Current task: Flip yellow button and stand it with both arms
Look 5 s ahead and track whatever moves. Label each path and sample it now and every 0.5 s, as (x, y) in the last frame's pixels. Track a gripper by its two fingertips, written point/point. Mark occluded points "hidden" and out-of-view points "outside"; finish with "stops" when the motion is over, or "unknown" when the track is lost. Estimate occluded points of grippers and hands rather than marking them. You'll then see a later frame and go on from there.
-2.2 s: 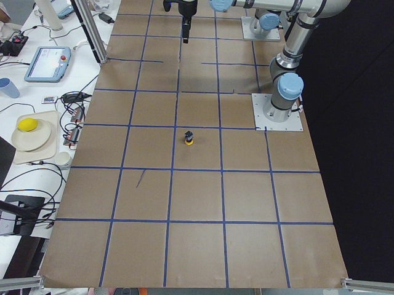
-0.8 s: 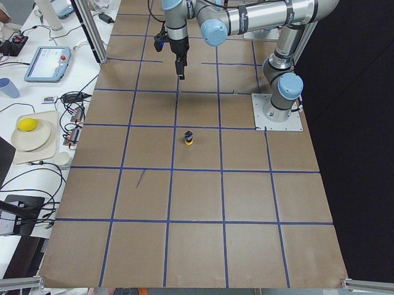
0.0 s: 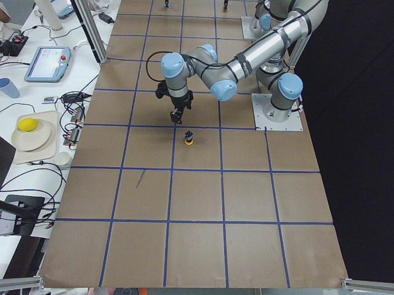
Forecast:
yellow push button with black body: (189, 138) (189, 138) (189, 138) (189, 138) (189, 138) (188, 138) (186, 108) (182, 67) (179, 34) hidden hidden
robot's left gripper: (181, 123)/(189, 109) (182, 137)/(193, 125) (183, 140)/(194, 129) (183, 140)/(194, 129) (183, 140)/(194, 130) (185, 139)/(191, 134) (180, 122)/(186, 117) (172, 78)/(177, 72) (177, 26)/(180, 19) outside outside

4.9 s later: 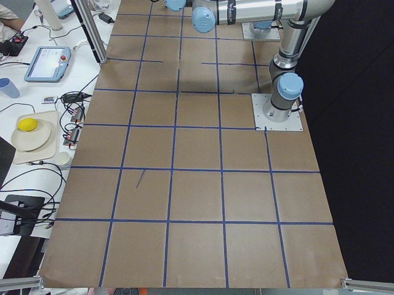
robot's left gripper: outside outside outside outside outside outside outside outside (176, 23)/(178, 4) (175, 39)/(179, 25) (174, 45)/(178, 33)

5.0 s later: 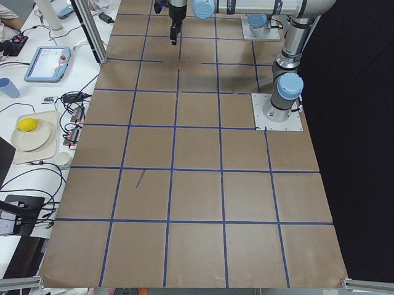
robot's right gripper: outside outside (189, 1)/outside (191, 0)/outside (191, 2)/outside (191, 3)/outside (189, 3)/outside outside outside outside outside

